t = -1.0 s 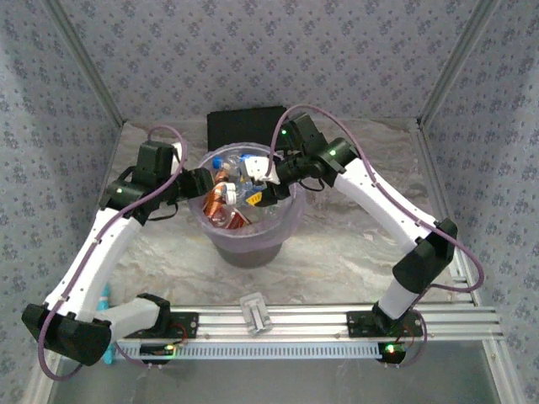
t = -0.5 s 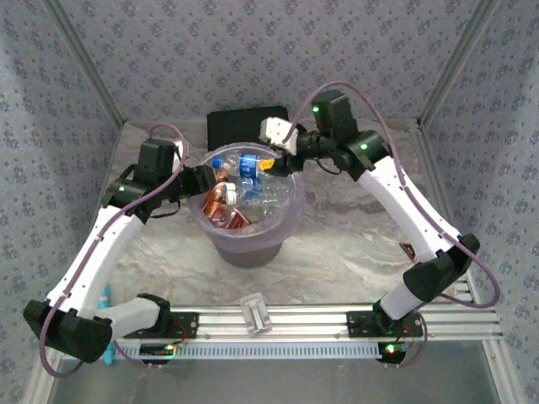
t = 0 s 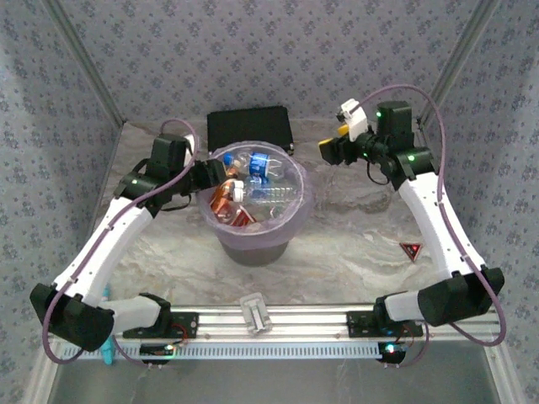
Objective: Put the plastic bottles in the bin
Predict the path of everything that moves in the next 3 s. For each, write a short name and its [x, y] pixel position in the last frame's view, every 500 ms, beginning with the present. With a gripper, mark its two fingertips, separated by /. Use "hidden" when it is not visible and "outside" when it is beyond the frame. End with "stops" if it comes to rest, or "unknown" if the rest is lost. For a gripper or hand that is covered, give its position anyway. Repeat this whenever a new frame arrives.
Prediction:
gray bin with purple liner: [254, 201] [265, 200] stops
clear bottle with blue cap: [254, 164] [266, 163] stops
orange bottle: [224, 190] [233, 187] stops
robot's left gripper: [208, 176]/[223, 171] [221, 167]/[235, 163] [194, 151]/[224, 146] [140, 191]/[171, 180] [142, 207]/[172, 199] [143, 198]/[172, 191] [147, 196]/[175, 191]
robot's right gripper: [321, 144]/[338, 132] [334, 160]/[353, 152] [332, 158]/[360, 147] [346, 176]/[375, 171] [354, 195]/[383, 194] stops

